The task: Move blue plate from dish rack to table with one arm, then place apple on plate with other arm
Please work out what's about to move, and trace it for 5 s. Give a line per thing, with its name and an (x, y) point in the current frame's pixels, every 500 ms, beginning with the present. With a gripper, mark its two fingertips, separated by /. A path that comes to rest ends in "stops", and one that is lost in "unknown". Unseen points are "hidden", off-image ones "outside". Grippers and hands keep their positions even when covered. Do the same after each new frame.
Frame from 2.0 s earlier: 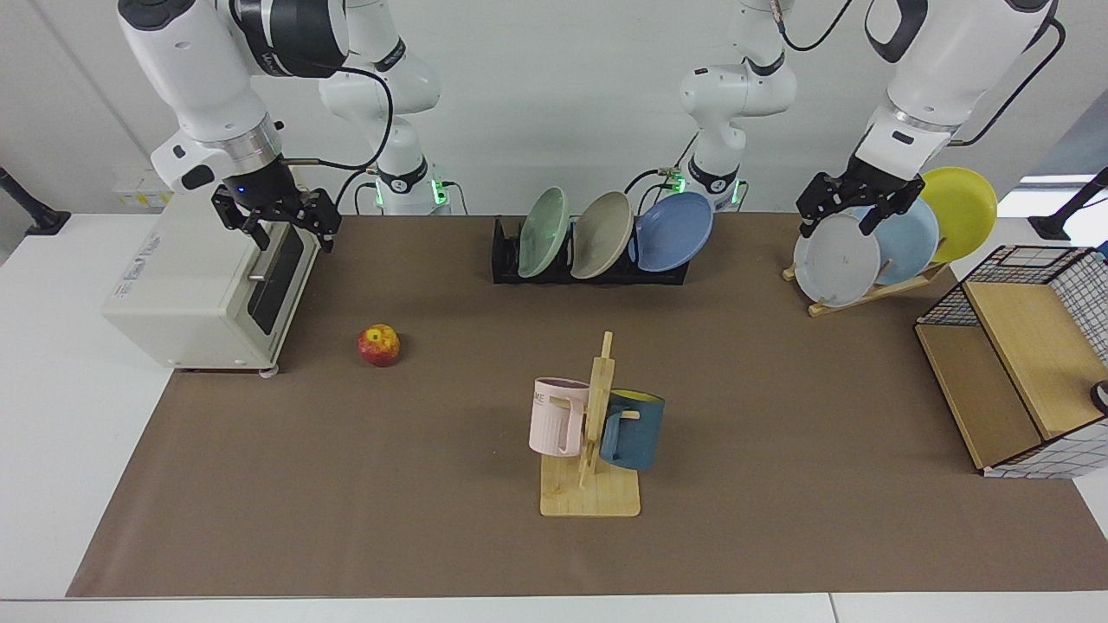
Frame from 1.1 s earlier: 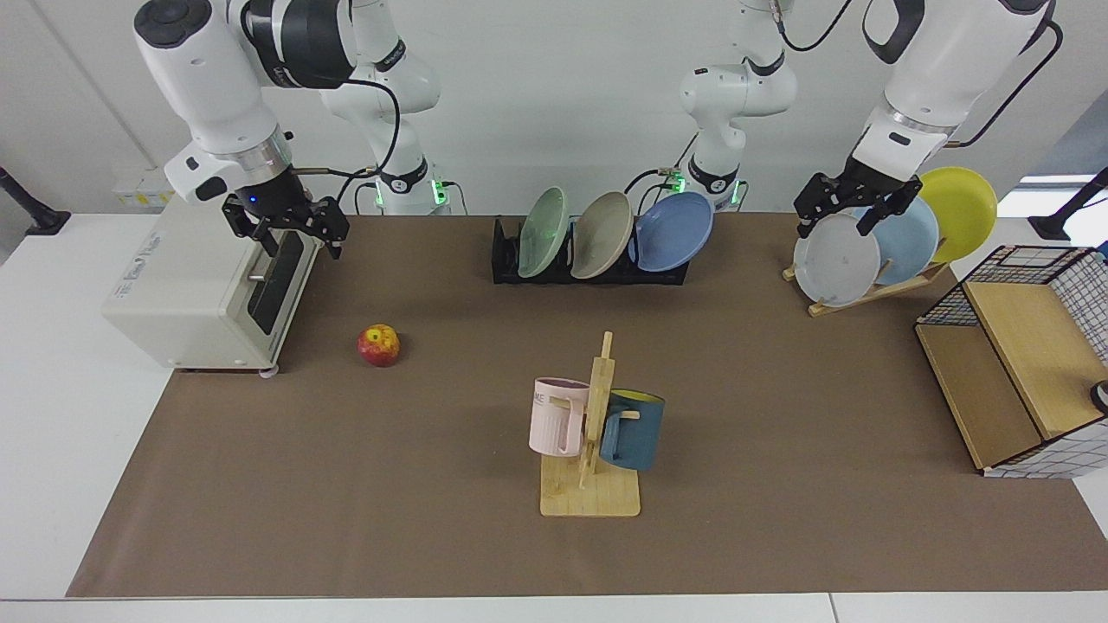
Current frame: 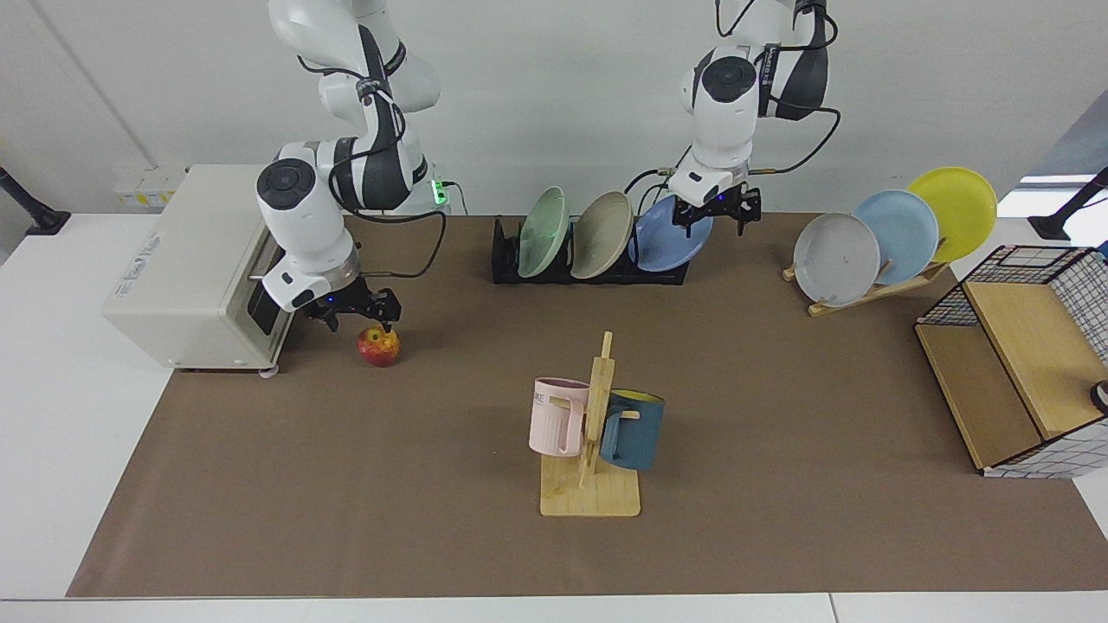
blue plate: (672, 232) (672, 232) (670, 235) (680, 245) (704, 241) (705, 292) (636, 340) (585, 342) stops
red apple: (379, 344) (379, 344) (379, 344) (379, 346) (379, 349) (369, 351) (355, 324) (359, 317) (362, 317) (363, 317) (406, 311)
robot's left gripper: (690, 236)/(737, 233) (688, 239)/(733, 236) (702, 241)/(719, 241) (718, 240)/(721, 240) (749, 227)/(752, 227) (756, 277)/(759, 276) (681, 333)/(684, 332) (627, 331)/(630, 331) (629, 330)/(632, 329) (631, 333)/(662, 326) (701, 291)/(749, 282)
robot's right gripper: (338, 328)/(388, 329) (346, 341)/(394, 342) (359, 351)/(405, 352) (363, 353)/(405, 354) (367, 357)/(402, 358) (358, 361)/(396, 362) (342, 331)/(383, 333) (347, 325)/(388, 327) (350, 324)/(391, 327) (350, 324)/(391, 327) (384, 323)/(424, 328)

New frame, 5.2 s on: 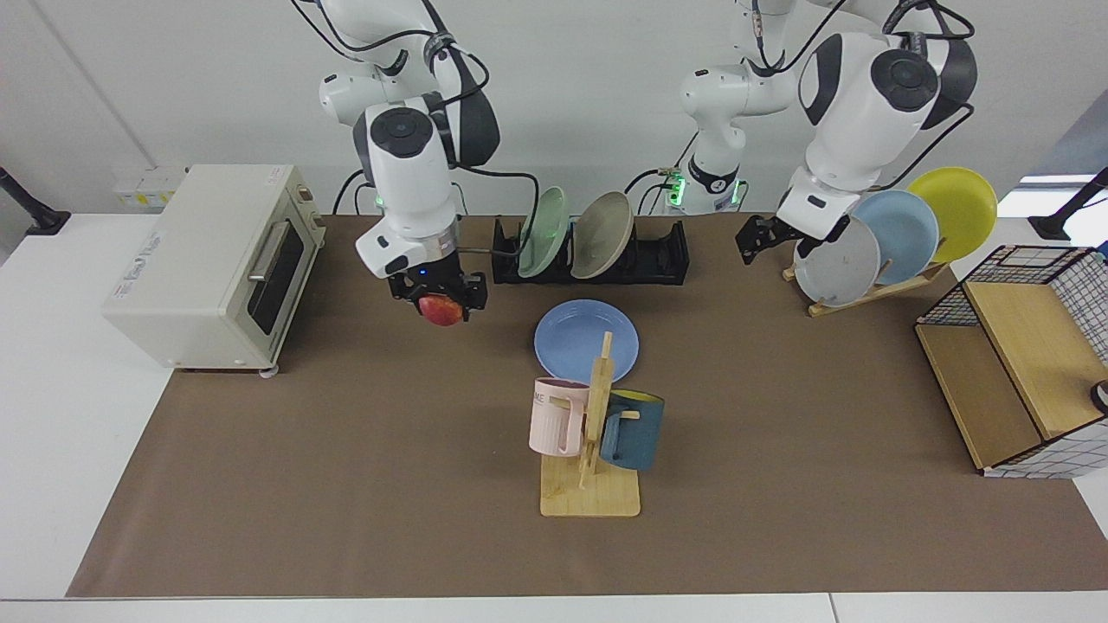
red apple: (441, 306) (529, 305) (570, 325) (583, 334) (588, 340) stops
robot's left gripper: (745, 263)/(797, 256) (809, 237)/(863, 233) (811, 234)/(866, 231) (808, 234)/(863, 232) (807, 235)/(863, 232) (808, 237)/(864, 234) (813, 241)/(868, 238) stops
robot's right gripper: (425, 314)/(465, 319) (510, 313)/(548, 319) (556, 333)/(590, 340) (566, 340)/(600, 347) (569, 341)/(613, 349) (549, 344)/(598, 355) (460, 348)/(513, 357) (330, 343)/(387, 345) (274, 286)/(332, 285) (309, 275)/(366, 281) (278, 259)/(338, 260)

